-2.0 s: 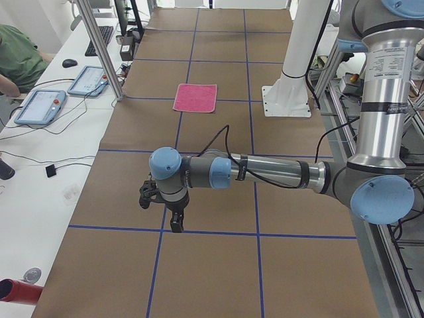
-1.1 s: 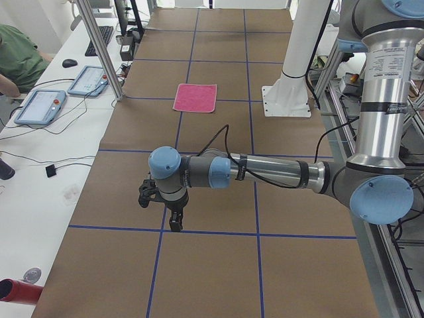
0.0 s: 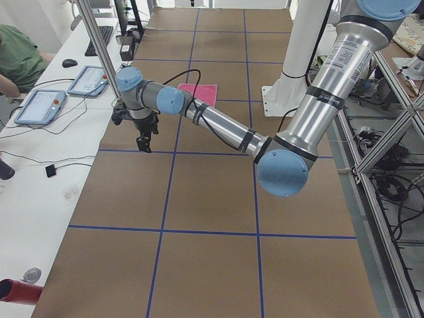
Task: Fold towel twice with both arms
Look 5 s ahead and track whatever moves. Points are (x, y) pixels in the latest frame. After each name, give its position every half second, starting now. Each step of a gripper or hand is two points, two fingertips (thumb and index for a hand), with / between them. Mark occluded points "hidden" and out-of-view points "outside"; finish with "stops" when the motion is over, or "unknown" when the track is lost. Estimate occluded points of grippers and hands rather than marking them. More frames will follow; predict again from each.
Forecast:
robot's left gripper: (149, 152)/(156, 135) (163, 130)/(167, 114) (185, 117)/(184, 102) (204, 110)/(201, 96) (214, 110)/(210, 96) (214, 112)/(211, 99) (214, 112)/(211, 101) (213, 112)/(210, 102) (212, 109)/(210, 104) (211, 106)/(211, 106) (210, 105)/(210, 105)
robot's right gripper: (194, 6)/(194, 1) (191, 15)/(192, 12) (190, 22)/(193, 20) (195, 35)/(197, 33) (195, 47)/(197, 45) (195, 53)/(198, 51) (197, 55)/(200, 53) (197, 55)/(200, 54) (198, 56)/(201, 55) (200, 60)/(203, 59) (203, 72)/(207, 69)

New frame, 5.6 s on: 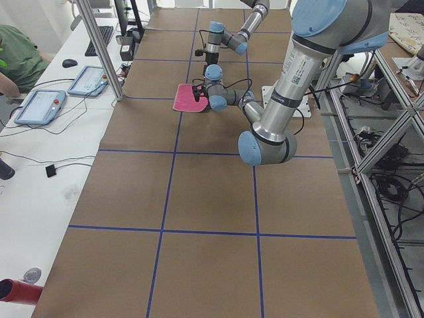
pink and grey towel: (195, 97) (195, 97) (195, 97) (195, 97) (194, 97) (193, 96) (192, 95) (189, 95) (187, 95) stops
robot's left gripper: (210, 104)/(210, 104) (210, 104)/(210, 104) (210, 104)/(210, 104) (210, 104)/(210, 104) (209, 102)/(209, 102) (208, 100)/(208, 100) (204, 99)/(204, 99) (192, 97)/(191, 97) (187, 100)/(187, 100) stops
robot's right gripper: (205, 83)/(211, 81) (209, 86)/(214, 83) (209, 87)/(214, 84) (209, 88)/(213, 86) (211, 87)/(211, 87) (211, 85)/(211, 85) (206, 81)/(206, 81) (201, 78)/(201, 78) (194, 76)/(194, 76) (187, 77)/(187, 77) (184, 78)/(184, 78)

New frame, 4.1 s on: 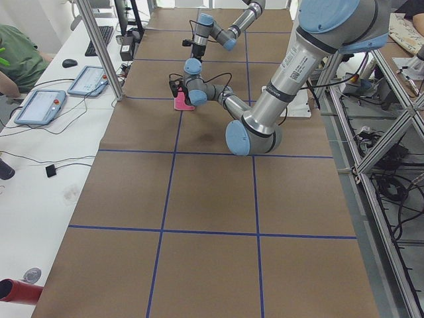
robot's left gripper: (187, 100)/(187, 100) (186, 100)/(186, 100) (185, 101)/(185, 101) (183, 102)/(183, 102) (182, 103)/(182, 103) (182, 104)/(182, 104) (182, 103)/(180, 98) (182, 104)/(177, 94) (172, 102)/(167, 91) (161, 113)/(155, 99) (160, 122)/(154, 108)
robot's right gripper: (193, 76)/(193, 76) (186, 78)/(186, 78) (184, 78)/(184, 78) (182, 80)/(183, 80) (182, 80)/(182, 80) (182, 80)/(182, 80) (180, 80)/(183, 79) (178, 79)/(185, 77) (178, 76)/(185, 74) (184, 77)/(189, 73) (188, 77)/(190, 72)

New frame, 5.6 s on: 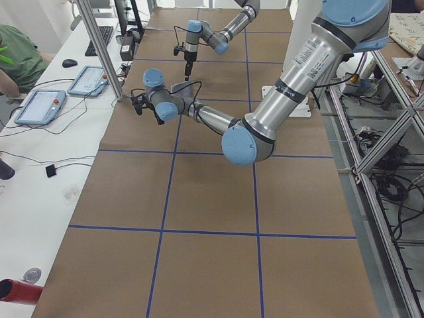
pink and grey towel: (183, 97) (183, 97) (183, 97) (183, 97) (183, 96) (184, 95) (191, 97) (201, 101) (207, 104) (213, 107) (217, 109)
robot's right gripper: (187, 81)/(189, 75) (186, 83)/(188, 78) (185, 84)/(187, 80) (185, 83)/(186, 82) (186, 82)/(186, 82) (189, 79)/(189, 79) (203, 84)/(203, 84) (217, 93)/(217, 93) (230, 104)/(230, 104) (228, 105)/(227, 102) (203, 85)/(204, 82)

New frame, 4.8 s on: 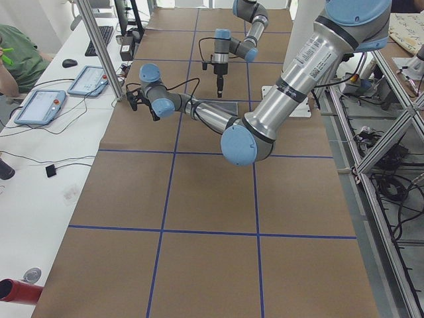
person's hand: (3, 49)/(3, 53) (6, 46)/(7, 50) (9, 44)/(11, 47) (6, 44)/(8, 47) (3, 44)/(5, 47) outside outside outside outside outside outside
robot's left gripper: (156, 119)/(150, 104) (171, 113)/(164, 98) (208, 112)/(200, 98) (232, 114)/(225, 101) (237, 116)/(230, 104) (238, 118)/(231, 106) (237, 117)/(232, 108) (237, 116)/(233, 108) (236, 111)/(235, 110) (237, 104)/(237, 104) (224, 96)/(224, 96)
robot's right gripper: (215, 96)/(215, 92) (189, 72)/(191, 68) (182, 56)/(184, 51) stops

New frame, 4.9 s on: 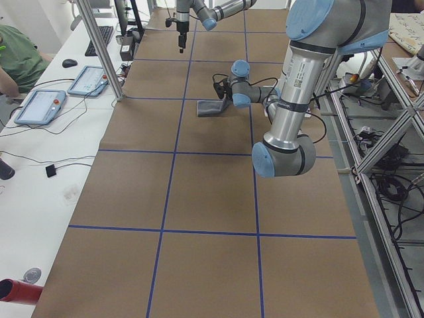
pink and grey towel: (214, 107) (210, 108) (207, 109) (204, 110) (202, 110) (201, 111) (200, 111) (199, 111) (199, 111) hidden hidden
robot's left gripper: (227, 97)/(227, 97) (210, 98)/(209, 97) (204, 102)/(204, 102) (201, 104)/(201, 104) (198, 106)/(197, 106) (198, 110)/(194, 102) (198, 110)/(190, 97) (192, 112)/(184, 99) (189, 114)/(182, 101) (185, 113)/(178, 100) (167, 118)/(160, 104)
robot's right gripper: (182, 53)/(184, 49) (182, 54)/(184, 50) (181, 55)/(184, 50) (181, 55)/(184, 51) (181, 56)/(184, 51) (181, 56)/(183, 51) (181, 56)/(183, 51) (181, 56)/(183, 51) (181, 56)/(183, 51) (179, 55)/(181, 50) (176, 47)/(177, 42)

